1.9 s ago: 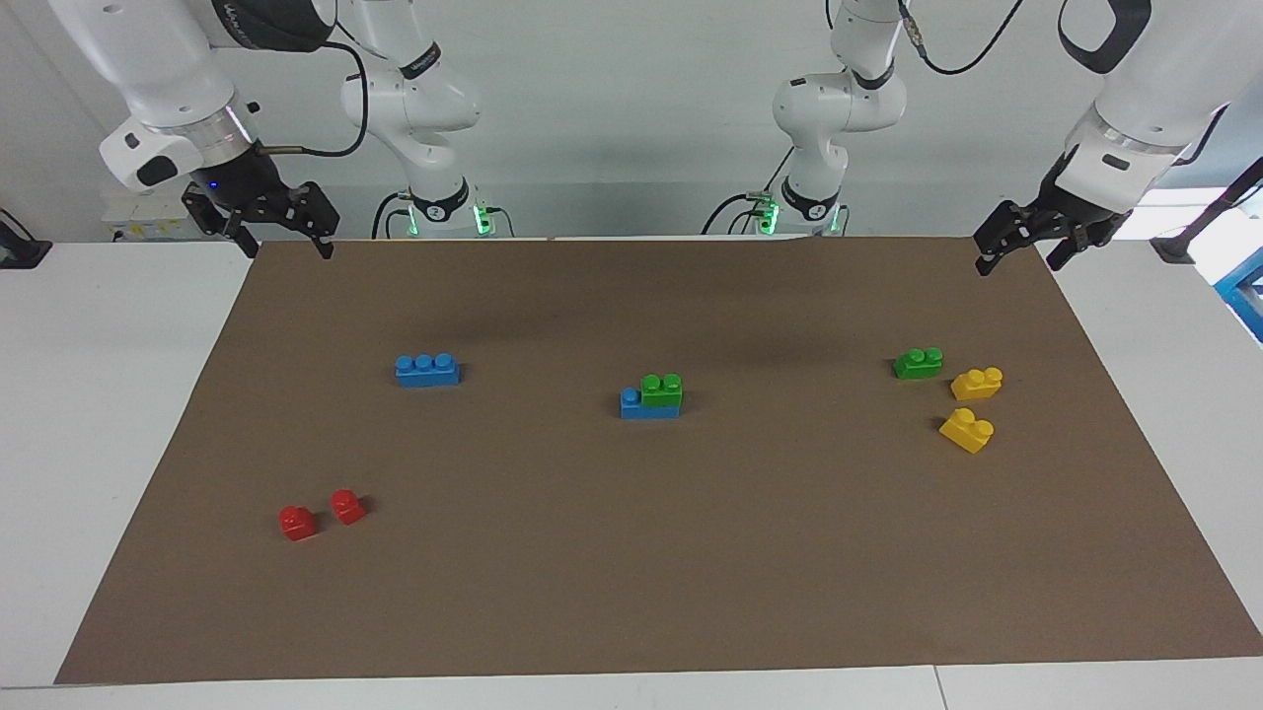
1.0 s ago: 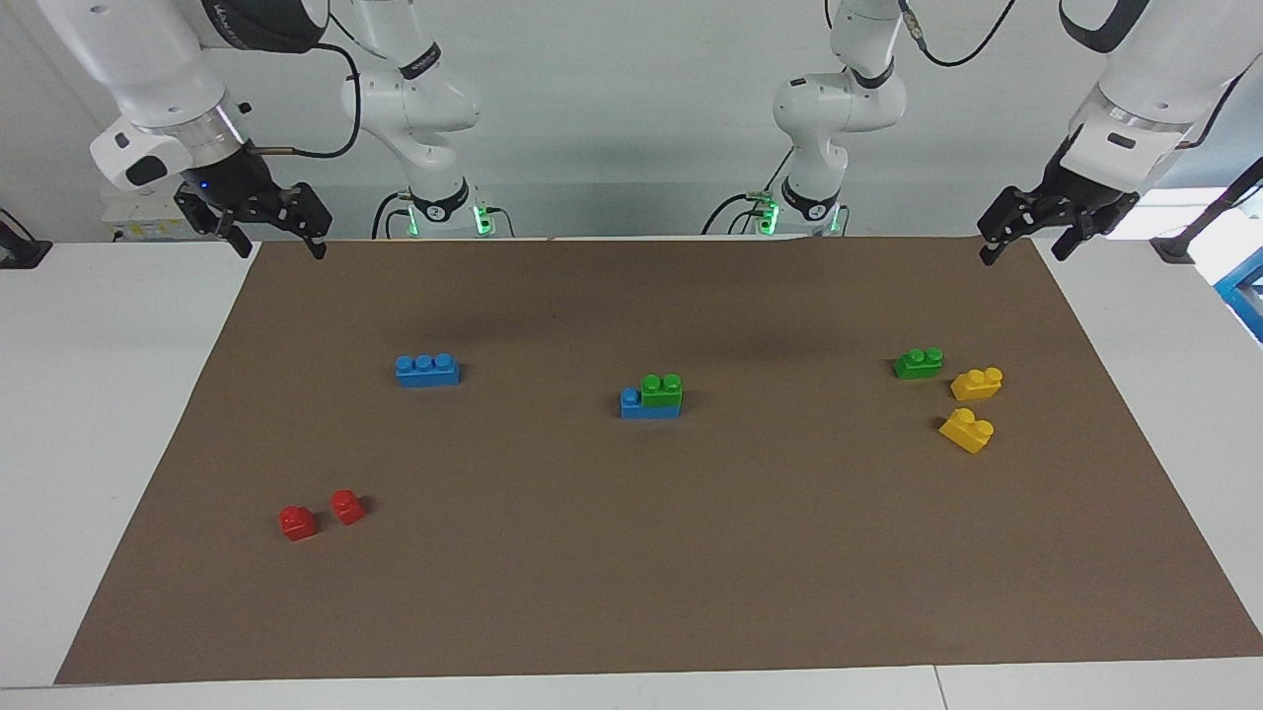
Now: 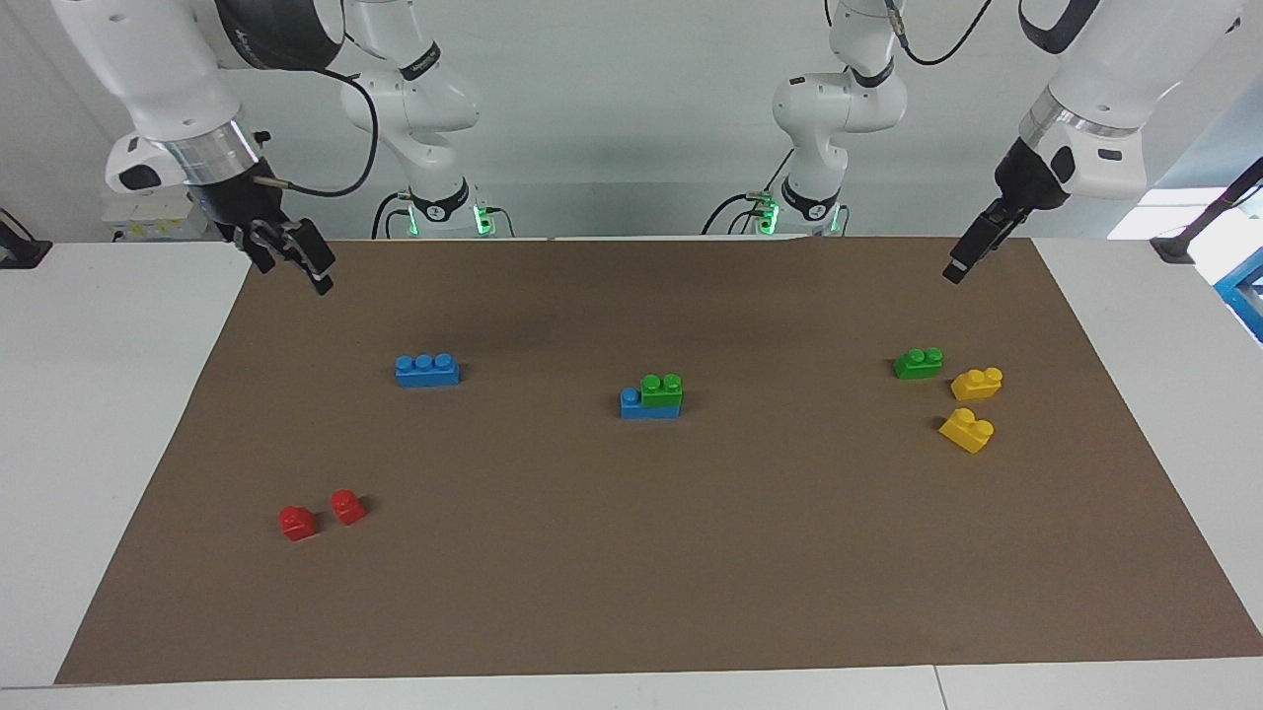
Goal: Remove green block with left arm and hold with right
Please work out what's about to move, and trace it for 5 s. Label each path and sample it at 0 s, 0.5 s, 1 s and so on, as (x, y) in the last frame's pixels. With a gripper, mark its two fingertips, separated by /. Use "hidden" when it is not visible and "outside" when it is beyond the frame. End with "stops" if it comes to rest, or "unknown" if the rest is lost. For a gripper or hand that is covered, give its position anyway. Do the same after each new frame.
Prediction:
robot's left gripper: (959, 288)/(972, 247) (937, 293)/(937, 247) (825, 289)/(817, 241) (758, 309)/(742, 263) (713, 344)/(697, 299) (698, 373)/(681, 328) (694, 389)/(675, 346) (684, 404)/(666, 362) (681, 410)/(663, 368) (680, 411)/(661, 370) (681, 419)/(663, 381)
robot's right gripper: (320, 284)/(361, 311) (431, 327)/(445, 371) (514, 340)/(520, 391) (554, 350)/(554, 401) (578, 368)/(579, 419) (607, 379)/(609, 429) (622, 384)/(625, 431) (630, 391)/(631, 435) (636, 406)/(636, 432) stops

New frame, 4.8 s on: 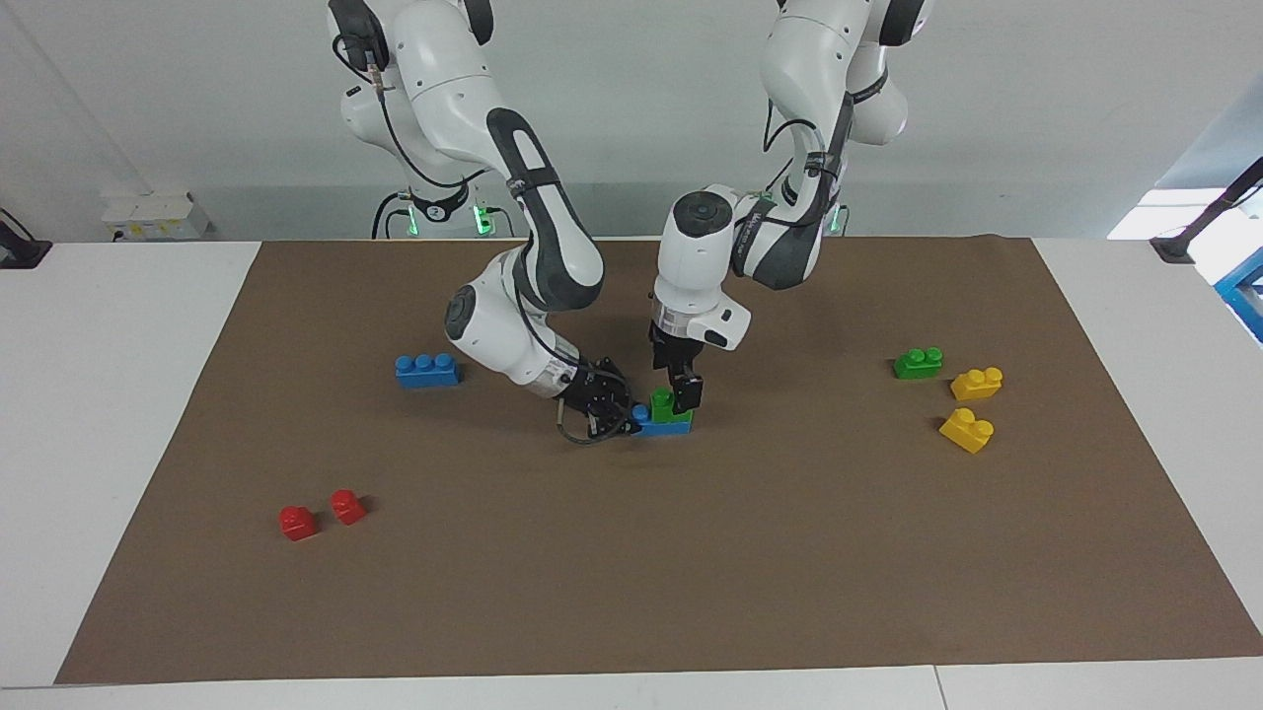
green block: (671, 406) (669, 408) (684, 401) (699, 394) (730, 400) (850, 407) (874, 413) (890, 420) (895, 425) stops
long blue block: (661, 422) (661, 424) (662, 424) (663, 424) (653, 431) (490, 441) (434, 452) (432, 450) (426, 444) stops
robot's left gripper: (679, 412)/(660, 371) (683, 423)/(670, 395) (686, 419)/(679, 403) (714, 405)/(706, 389) (785, 420)/(777, 402) (875, 426)/(874, 408) (886, 429)/(889, 413) (900, 438)/(903, 422) (906, 440)/(910, 424) (907, 444)/(912, 427) (928, 454)/(941, 416)
robot's right gripper: (638, 411)/(637, 428) (637, 413)/(637, 430) (641, 412)/(640, 429) (640, 414)/(640, 432) (592, 427)/(590, 446) (452, 432)/(448, 452) (404, 447)/(398, 466) (413, 442)/(409, 461) (406, 437)/(402, 455) (397, 429)/(392, 455) (369, 383)/(361, 435)

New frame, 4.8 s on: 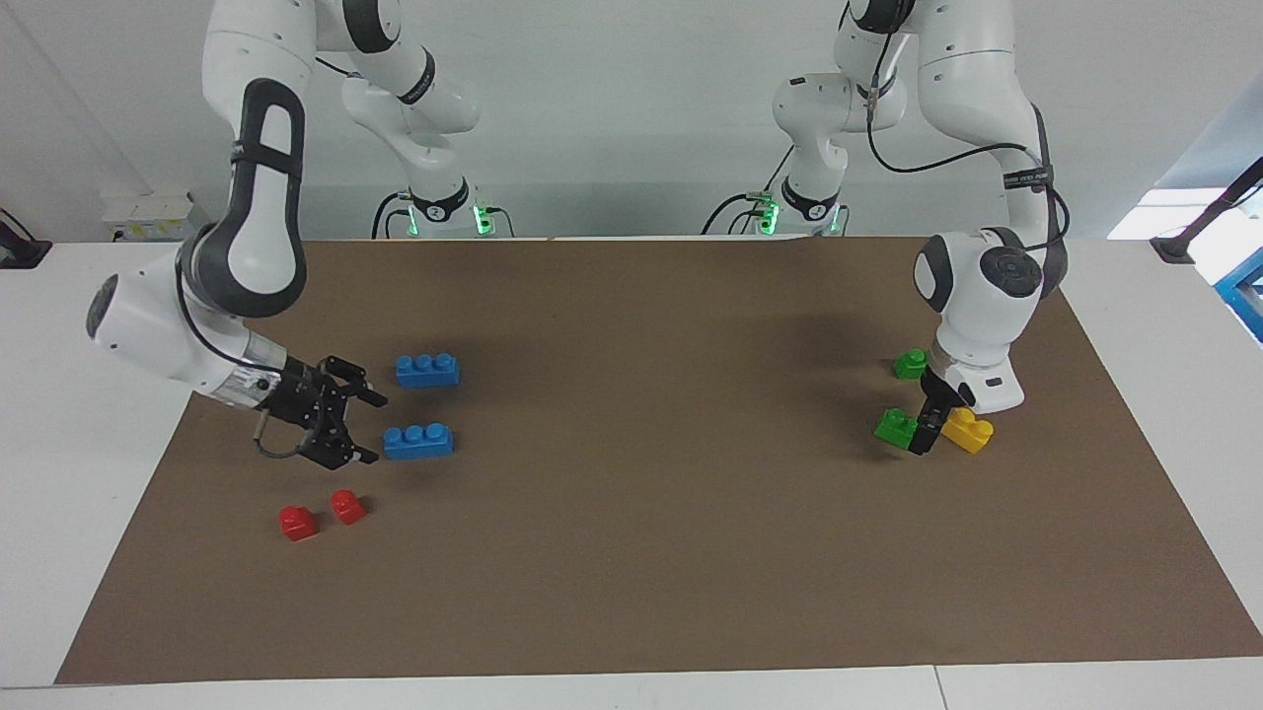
robot's left gripper: (918, 451)/(930, 419) (944, 455)/(961, 417) (963, 417)/(1007, 390) (988, 366)/(1046, 349) (995, 292)/(1061, 281) (979, 265)/(1044, 259) (969, 264)/(1030, 262) (971, 258)/(1033, 256) (980, 250)/(1045, 247) stops
robot's right gripper: (385, 407)/(377, 457) (332, 337)/(334, 382) (275, 274)/(340, 282) (267, 275)/(342, 271) (269, 292)/(341, 292) (250, 302)/(323, 303) (245, 300)/(320, 302) (243, 294)/(318, 296) (224, 273)/(298, 276) (217, 263)/(290, 266) (216, 262)/(289, 265)

